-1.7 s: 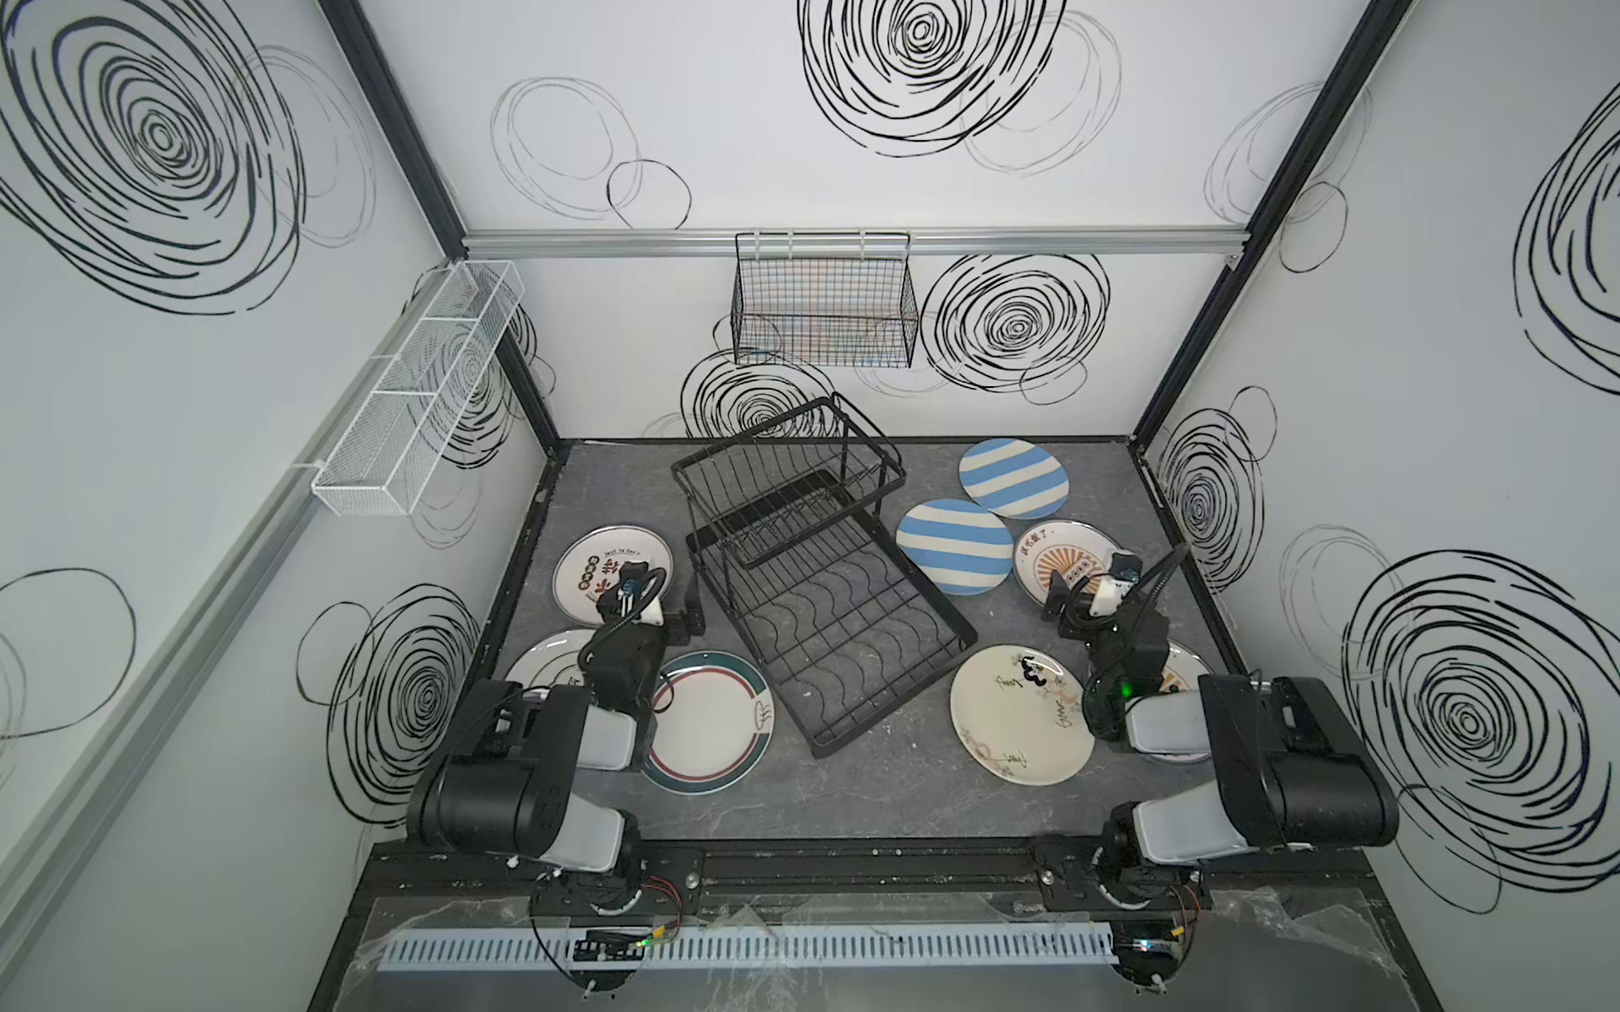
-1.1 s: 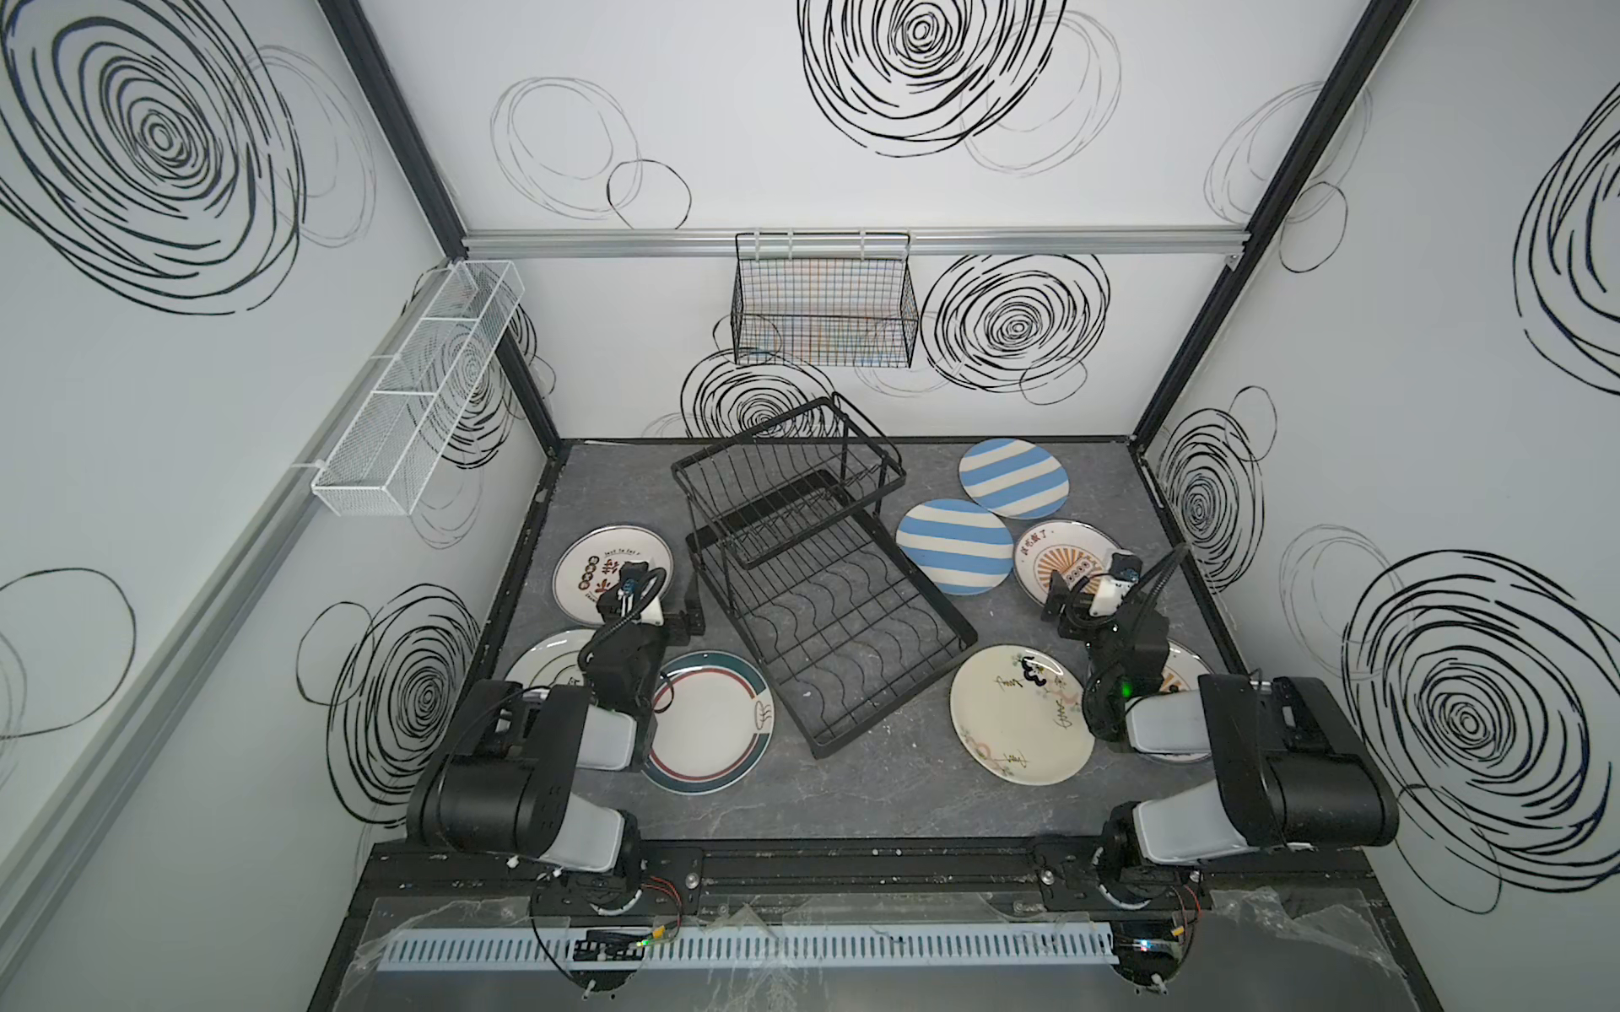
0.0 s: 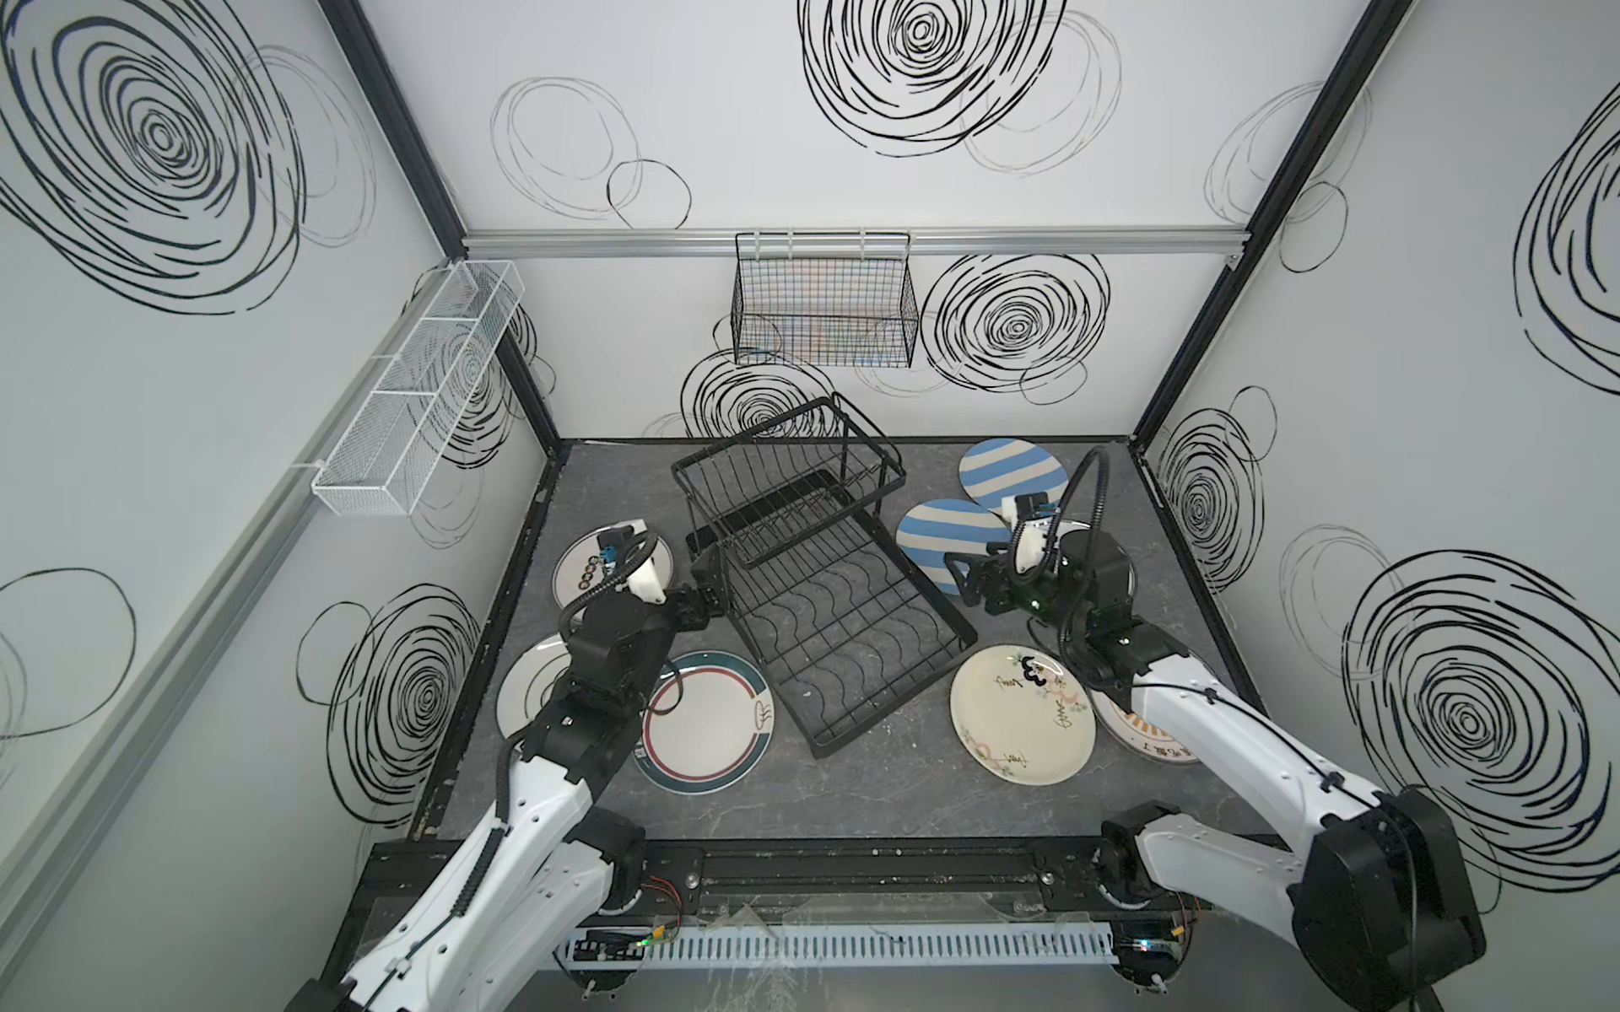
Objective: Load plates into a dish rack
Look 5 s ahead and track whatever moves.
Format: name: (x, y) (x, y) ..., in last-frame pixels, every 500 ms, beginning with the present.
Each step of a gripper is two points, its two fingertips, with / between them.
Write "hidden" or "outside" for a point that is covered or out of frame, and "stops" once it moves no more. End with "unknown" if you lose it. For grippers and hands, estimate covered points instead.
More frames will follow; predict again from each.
robot's left gripper: (648, 557)/(713, 547) (630, 639)/(684, 610) (637, 649)/(686, 619) (637, 649)/(684, 618) (639, 649)/(686, 619) (639, 650)/(686, 619) (623, 656)/(672, 622) stops
robot's right gripper: (945, 558)/(986, 548) (803, 715)/(834, 693) (779, 722)/(814, 693) (791, 726)/(821, 698) (789, 720)/(808, 703) (786, 705)/(798, 694) (750, 721)/(783, 699) (726, 781)/(758, 774) (719, 780)/(753, 780) (728, 764)/(763, 771) (737, 749)/(765, 761)

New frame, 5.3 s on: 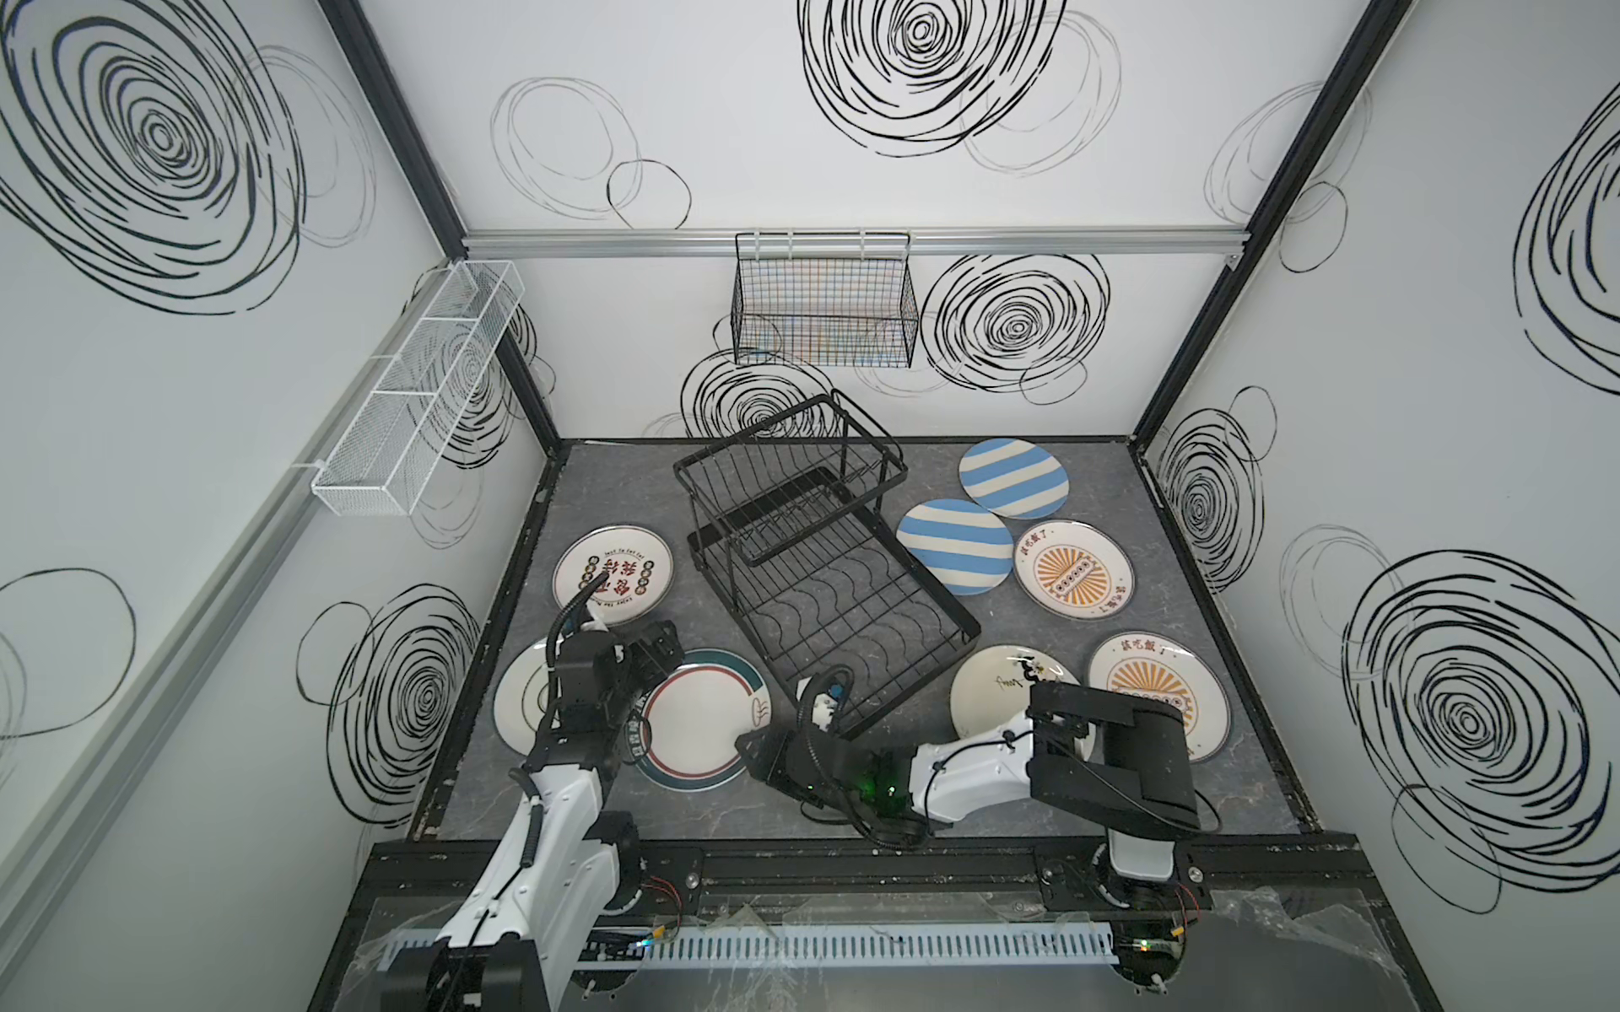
robot's left gripper: (624, 659)/(670, 625) (626, 659)/(672, 625) (610, 659)/(657, 622) (590, 665)/(637, 624) (599, 662)/(648, 624) (609, 665)/(657, 628) (630, 648)/(678, 616) (664, 614)/(713, 593) (707, 595)/(756, 585) (721, 575)/(768, 569) (733, 568)/(779, 563)
robot's right gripper: (738, 744)/(759, 756) (717, 730)/(737, 745) (712, 736)/(737, 751) (719, 745)/(749, 759) (711, 739)/(747, 750) (720, 750)/(758, 756) (730, 751)/(773, 735) (975, 538)/(1022, 548) (933, 567)/(977, 568) (909, 586)/(950, 584) (904, 609)/(942, 604)

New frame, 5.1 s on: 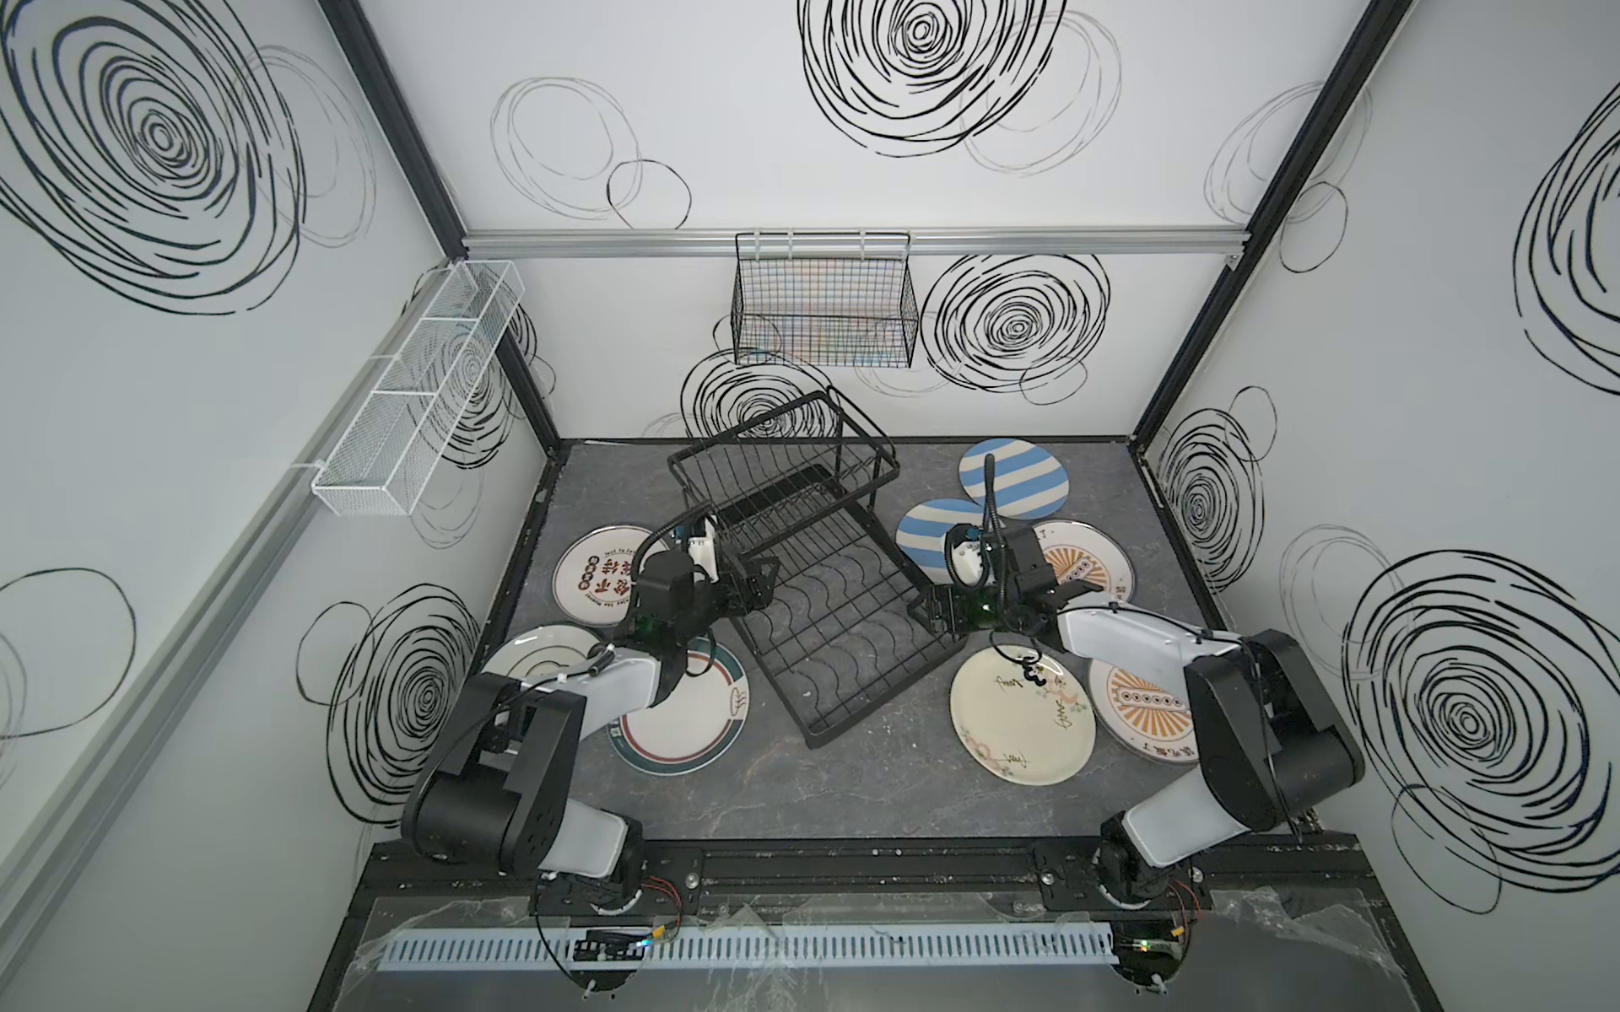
robot's left gripper: (734, 566)/(780, 562) (734, 552)/(780, 546) (680, 564)/(732, 547) (593, 643)/(647, 607) (570, 665)/(617, 621) (582, 672)/(627, 628) (615, 668)/(662, 630) (605, 639)/(653, 602) (610, 621)/(658, 587) (621, 616)/(670, 585) (606, 616)/(650, 581)
robot's right gripper: (905, 613)/(943, 608) (901, 625)/(939, 621) (886, 595)/(925, 587) (764, 722)/(803, 695) (700, 795)/(745, 753) (731, 736)/(773, 703) (871, 641)/(914, 631) (750, 792)/(792, 752) (700, 825)/(742, 810) (691, 791)/(734, 793) (695, 749)/(735, 760)

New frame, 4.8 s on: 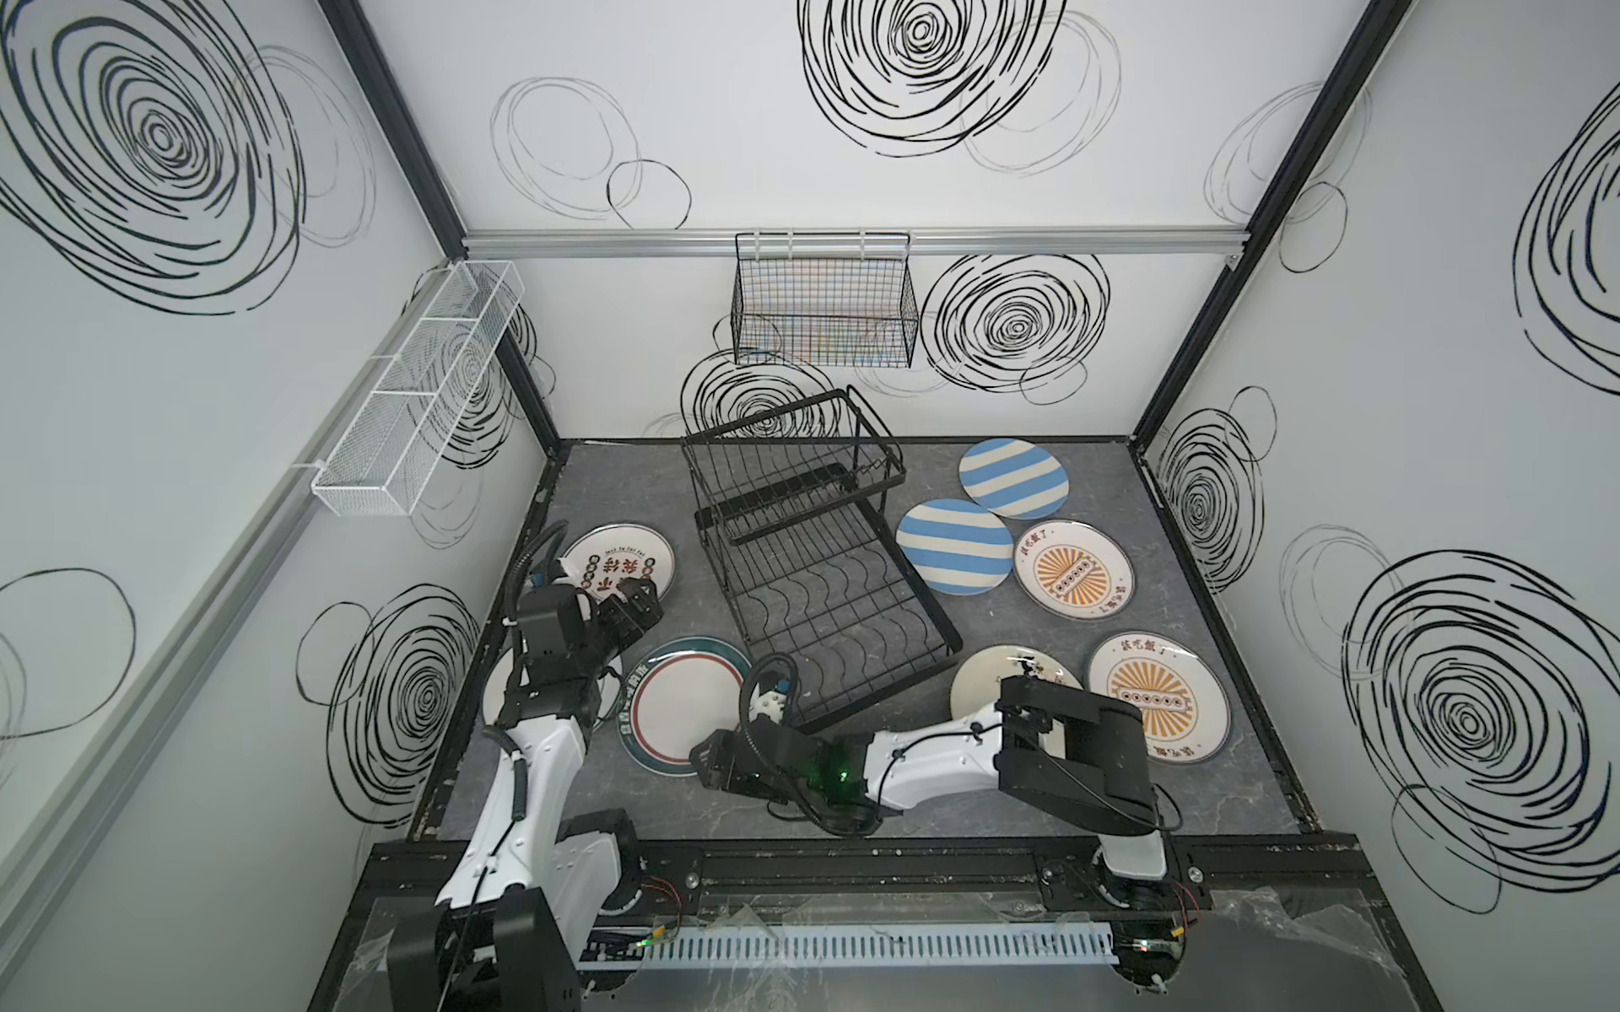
robot's left gripper: (607, 619)/(652, 584) (601, 619)/(644, 585) (597, 620)/(639, 586) (599, 621)/(640, 586) (598, 619)/(639, 585) (590, 622)/(634, 585) (641, 611)/(691, 584) (720, 604)/(769, 593) (741, 599)/(790, 592) (712, 582)/(762, 569) (690, 571)/(746, 557)
robot's right gripper: (693, 757)/(734, 766) (705, 742)/(735, 756) (700, 745)/(714, 753) (707, 749)/(708, 749) (739, 748)/(745, 750) (721, 684)/(759, 677) (949, 557)/(1002, 566) (941, 586)/(988, 594) (917, 604)/(959, 608) (881, 623)/(920, 624) (947, 576)/(994, 586)

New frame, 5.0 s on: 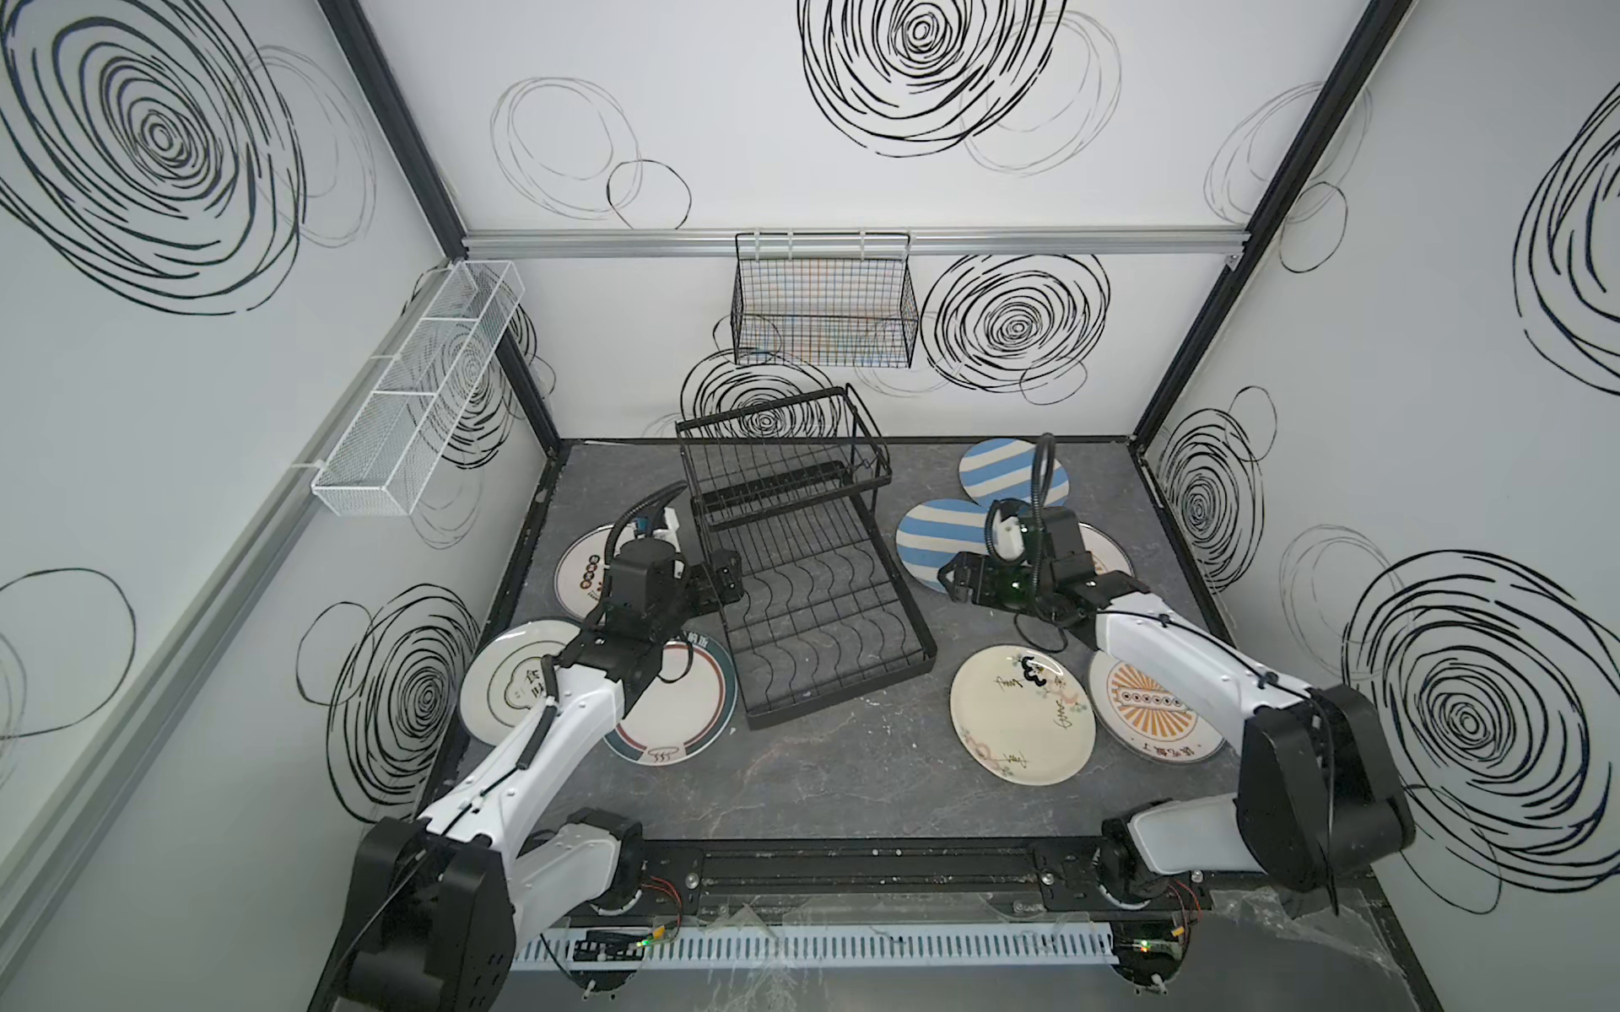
robot's left gripper: (685, 572)/(741, 557) (816, 661)/(868, 680) (855, 693)/(904, 721) (886, 703)/(936, 735) (906, 709)/(954, 743) (909, 719)/(956, 754) (915, 712)/(963, 745) (911, 709)/(957, 742) (924, 691)/(971, 725) (937, 700)/(983, 736) (940, 691)/(988, 726)
robot's right gripper: (936, 578)/(982, 586) (989, 659)/(1038, 681) (951, 661)/(993, 679) (1026, 631)/(1076, 660) (1047, 650)/(1095, 684) (1035, 656)/(1082, 687) (1019, 664)/(1069, 691) (1021, 686)/(1072, 717) (1024, 711)/(1073, 748) (1032, 704)/(1067, 739) (1040, 709)/(1058, 728)

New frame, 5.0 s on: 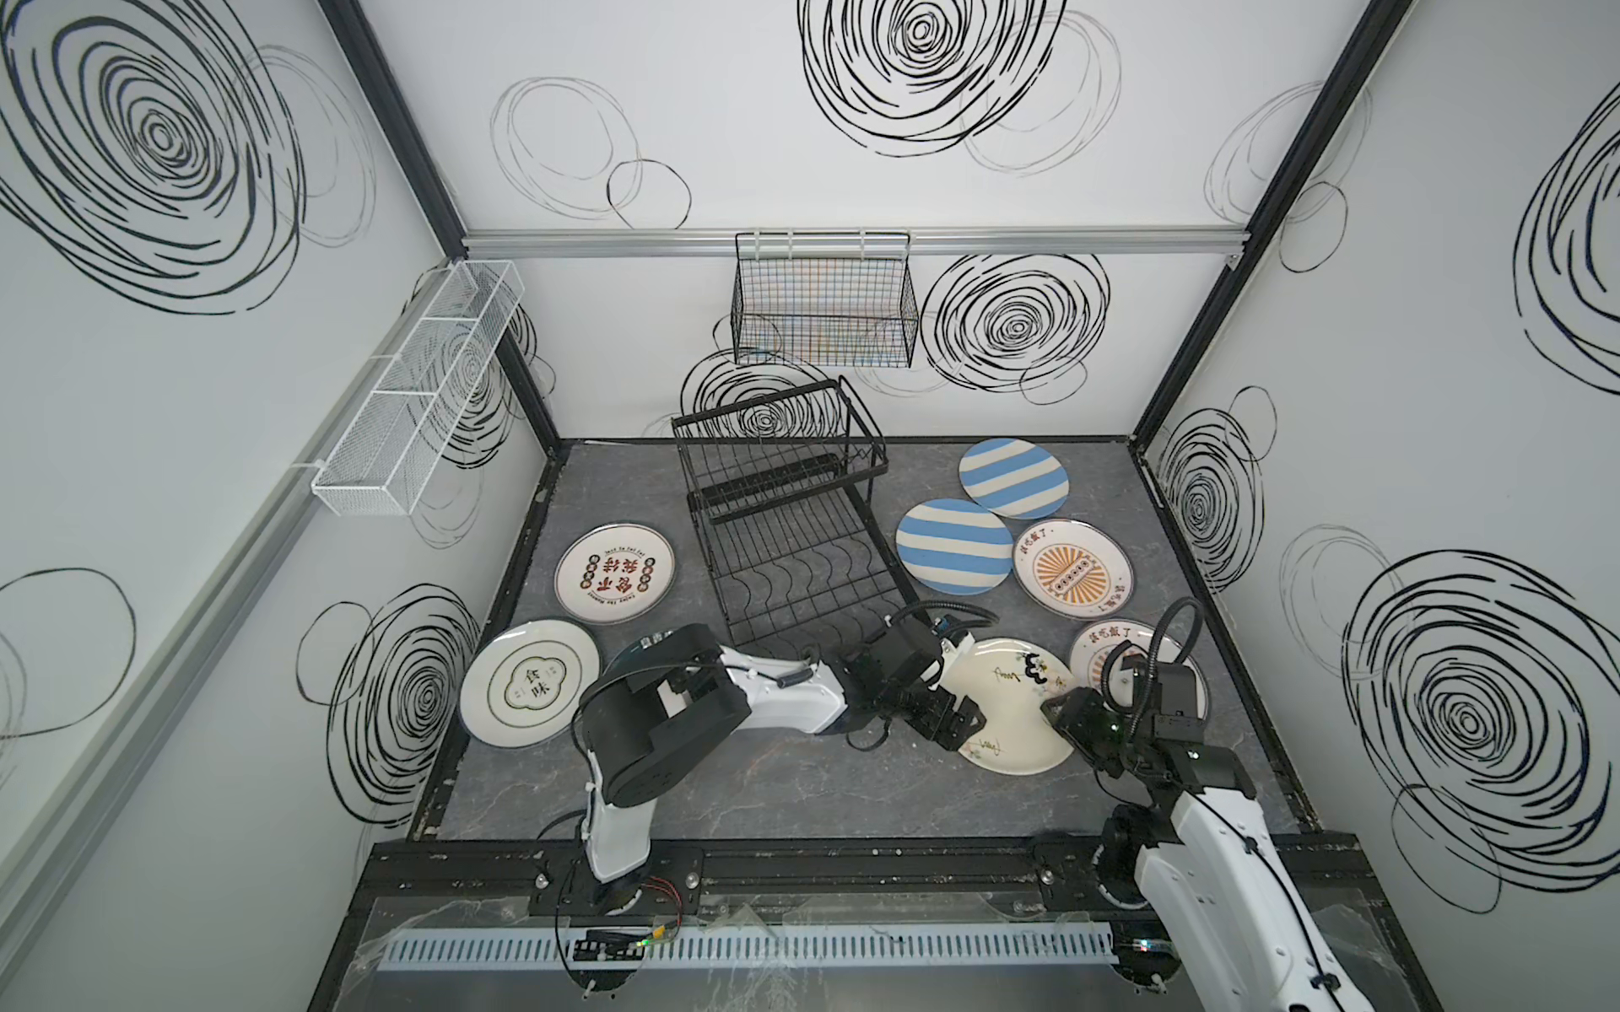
cream floral plate: (1007, 706) (1012, 691) (1061, 577) (923, 414) (876, 380) (855, 367) (846, 381) (840, 402) stops
robot's left gripper: (940, 692)/(987, 727) (941, 704)/(988, 738) (919, 645)/(968, 676) (825, 638)/(876, 665) (848, 665)/(896, 700) (853, 676)/(901, 713) (834, 697)/(883, 731) (816, 695)/(866, 725) stops
robot's right gripper: (1039, 707)/(1056, 725) (1046, 694)/(1051, 699) (1099, 571)/(1105, 575) (954, 392)/(961, 392) (906, 360)/(914, 359) (882, 345)/(891, 343) (870, 382)/(878, 380) stops

